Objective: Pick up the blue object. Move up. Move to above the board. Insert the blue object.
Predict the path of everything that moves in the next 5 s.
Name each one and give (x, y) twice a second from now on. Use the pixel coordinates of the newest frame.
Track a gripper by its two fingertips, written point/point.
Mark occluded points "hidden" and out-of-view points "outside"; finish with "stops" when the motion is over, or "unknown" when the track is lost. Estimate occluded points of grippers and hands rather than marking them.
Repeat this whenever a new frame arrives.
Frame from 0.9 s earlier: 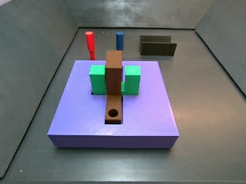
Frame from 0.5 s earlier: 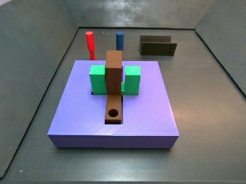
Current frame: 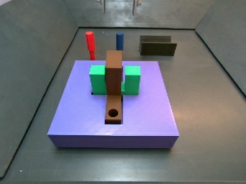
blue peg: (120, 46) (120, 46) (120, 46) (120, 46) (119, 45) (119, 46) (120, 45) (121, 41) (120, 13) hidden hidden
gripper: (133, 13)/(104, 12) (134, 29)/(106, 28) (133, 39)/(106, 37) (131, 43)/(105, 42) (124, 45)/(113, 44) (125, 46)/(113, 45) (125, 46)/(114, 45) (126, 41)/(114, 41) (127, 10)/(113, 9) outside outside

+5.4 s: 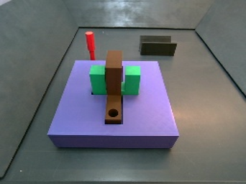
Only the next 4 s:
blue peg: hidden hidden (126, 26) (120, 51) (115, 77) (115, 88) (116, 95) (117, 99) (115, 100)
gripper: outside outside (140, 18)/(109, 18) (131, 54)/(105, 53) (126, 79)/(103, 76) (123, 96)/(101, 93) (128, 102)/(107, 98) (123, 102)/(103, 98) (124, 102)/(104, 98)

